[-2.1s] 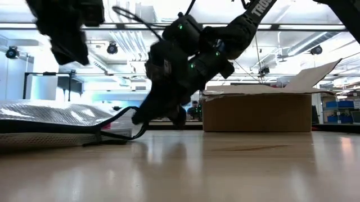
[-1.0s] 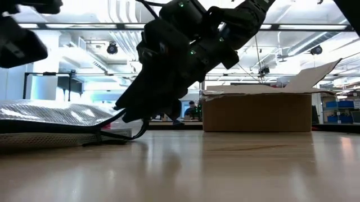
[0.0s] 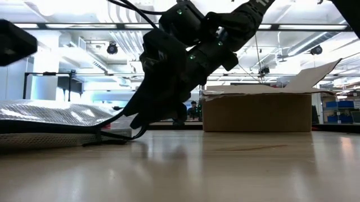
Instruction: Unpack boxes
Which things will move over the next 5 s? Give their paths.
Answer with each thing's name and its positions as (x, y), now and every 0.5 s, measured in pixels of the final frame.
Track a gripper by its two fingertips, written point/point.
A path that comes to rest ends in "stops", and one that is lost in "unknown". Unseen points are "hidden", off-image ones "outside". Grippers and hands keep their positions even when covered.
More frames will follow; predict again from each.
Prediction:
robot's left gripper: outside (4, 151)/outside (4, 151)/outside outside outside outside outside outside outside (60, 108)/(60, 108) (100, 117)/(84, 126)
robot's right gripper: (125, 114)/(131, 124) (126, 114)/(132, 124) (123, 110)/(129, 120) (129, 119)/(135, 125) (112, 135)/(119, 139) (113, 153)/(115, 153) (130, 146)/(130, 146) (146, 142)/(146, 142) (161, 134)/(161, 134) (159, 133)/(159, 133) (157, 131)/(157, 131)

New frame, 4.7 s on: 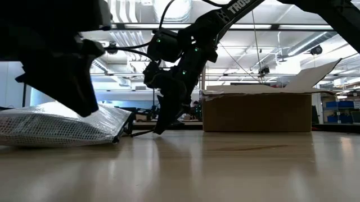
mesh zipper pouch: (62, 126) (62, 126) (63, 128) (55, 131) (36, 129) (22, 123) (22, 118) (25, 125) stops
cardboard box: (259, 108) (259, 108) (259, 108) (259, 108) (259, 108) (259, 108) (258, 108) (252, 107) (242, 107) (237, 90) (219, 50)
robot's left gripper: (92, 112)/(88, 114) (96, 134)/(74, 148) (75, 171)/(71, 173) outside outside outside (55, 83)/(55, 83) (113, 54)/(117, 50) (126, 56)/(137, 49) (127, 55)/(138, 48) (126, 37)/(141, 28)
robot's right gripper: (158, 132)/(158, 132) (156, 131)/(156, 131) (156, 130)/(156, 130) (156, 129)/(156, 129) (159, 119)/(159, 119) (157, 90)/(157, 90) (187, 58)/(187, 58) (212, 83)/(214, 86) (221, 114)/(223, 116) (212, 96)/(212, 96) outside

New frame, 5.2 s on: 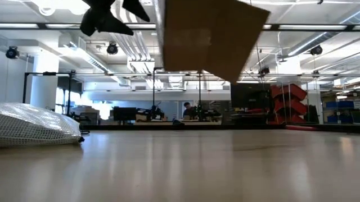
cardboard box: (208, 31) (177, 17) (157, 8) (154, 7) (150, 6) (147, 6) (146, 6) (146, 1) (153, 4) (211, 48) (218, 59)
robot's left gripper: (133, 33)/(148, 21) (135, 31)/(141, 9) (146, 24)/(147, 0) (143, 17)/outside outside outside outside outside outside outside (120, 35)/(120, 35)
robot's right gripper: outside outside outside outside outside outside outside outside outside (204, 8)/(204, 18) (202, 15)/(202, 28)

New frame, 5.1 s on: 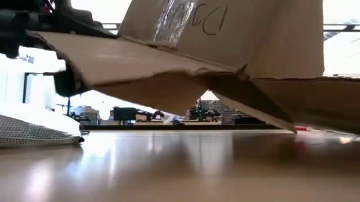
cardboard box: (217, 59) (212, 74) (217, 67) (219, 69) (230, 93) (230, 98) (229, 98) (224, 98) (216, 96) (215, 94) (213, 94)
robot's left gripper: (119, 39)/(119, 39) (117, 76)/(117, 76) (122, 63)/(122, 63) (91, 51)/(93, 22) (128, 50)/(127, 7) (170, 52)/(173, 31) (182, 74)/(185, 61) (181, 87)/(187, 73) (173, 89)/(180, 71) (171, 88)/(181, 67) (169, 91)/(182, 72)
robot's right gripper: (204, 14)/(203, 27) (209, 15)/(207, 22) (217, 73)/(217, 73) (221, 81)/(221, 81) (222, 84)/(222, 84) (204, 73)/(204, 73) (206, 52)/(206, 53) (249, 89)/(249, 89) (274, 111)/(274, 111) (266, 110)/(266, 110) (237, 93)/(237, 93)

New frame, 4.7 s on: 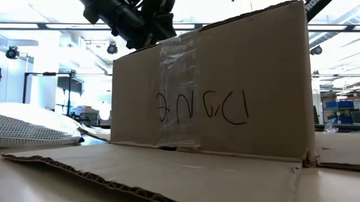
robot's left gripper: (170, 89)/(183, 69) (169, 91)/(182, 71) (169, 87)/(182, 66) (167, 82)/(179, 60) (167, 81)/(179, 59) (167, 80)/(178, 58) (168, 79)/(177, 56) (169, 76)/(176, 54) stops
robot's right gripper: (244, 100)/(244, 100) (257, 97)/(257, 97) (291, 113)/(291, 113) (299, 123)/(299, 123) (306, 118)/(306, 118) (312, 127)/(312, 127) (277, 126)/(277, 126) (254, 108)/(254, 108) (240, 120)/(251, 120) (246, 137)/(256, 136) (249, 130)/(249, 130)

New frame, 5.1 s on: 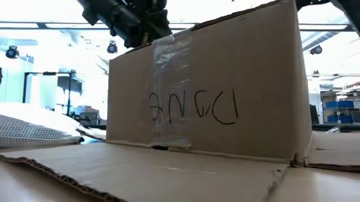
robot's left gripper: (171, 75)/(180, 53) (172, 74)/(181, 52) (173, 73)/(181, 52) (173, 73)/(181, 51) (173, 72)/(181, 50) (173, 72)/(181, 49) (174, 71)/(181, 49) (176, 69)/(183, 47) (191, 33)/(194, 8) (195, 24)/(195, 1) (197, 42)/(200, 19)
robot's right gripper: (248, 126)/(248, 126) (258, 106)/(259, 106) (278, 109)/(296, 110) (288, 125)/(311, 127) (293, 136)/(306, 137) (292, 136)/(299, 135) (285, 126)/(285, 126) (270, 113)/(270, 113) (237, 55)/(237, 55) (222, 23)/(222, 23) (209, 36)/(209, 36)

